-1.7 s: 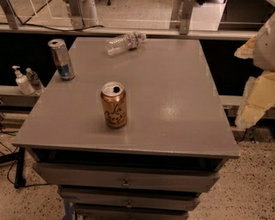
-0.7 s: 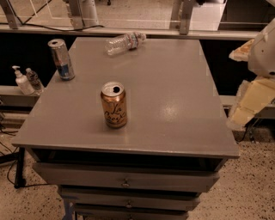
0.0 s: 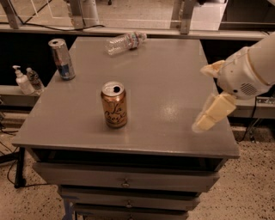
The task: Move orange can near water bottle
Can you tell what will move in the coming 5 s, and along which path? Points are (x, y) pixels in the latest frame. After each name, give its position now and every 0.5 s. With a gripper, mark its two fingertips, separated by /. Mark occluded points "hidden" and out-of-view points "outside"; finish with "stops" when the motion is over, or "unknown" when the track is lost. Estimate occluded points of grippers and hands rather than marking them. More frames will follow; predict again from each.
orange soda can: (114, 105) (114, 105) (114, 105) (114, 105) (114, 105) (114, 105) (114, 105) (114, 105) (117, 103) (126, 96) (150, 77)
white gripper with yellow fingers: (195, 129)/(202, 70) (174, 129)/(185, 76) (160, 127)/(173, 78) (153, 125)/(167, 77) (140, 123)/(155, 75) (123, 121)/(138, 74) (109, 121)/(123, 73) (100, 116)/(111, 82) (102, 109)/(110, 85) (112, 100)/(119, 79) (136, 81)/(143, 60)

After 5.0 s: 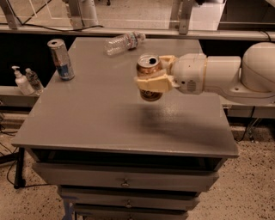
orange soda can: (150, 77) (152, 75) (156, 70) (160, 61) (162, 47) (156, 42) (150, 38) (145, 35) (144, 37) stops
white gripper with yellow fingers: (136, 81)/(143, 60) (138, 79)/(145, 57) (142, 73)/(150, 53) (147, 64)/(156, 46) (151, 49)/(159, 33) (145, 44)/(153, 29) (140, 39)/(147, 26) (135, 36)/(142, 24) (133, 38)/(140, 26) stops

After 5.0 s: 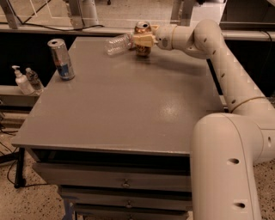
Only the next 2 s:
white gripper with yellow fingers: (132, 39)/(140, 27) (130, 43)/(142, 27) (132, 48)/(151, 27) (140, 51)/(164, 27) (154, 51)/(180, 23)

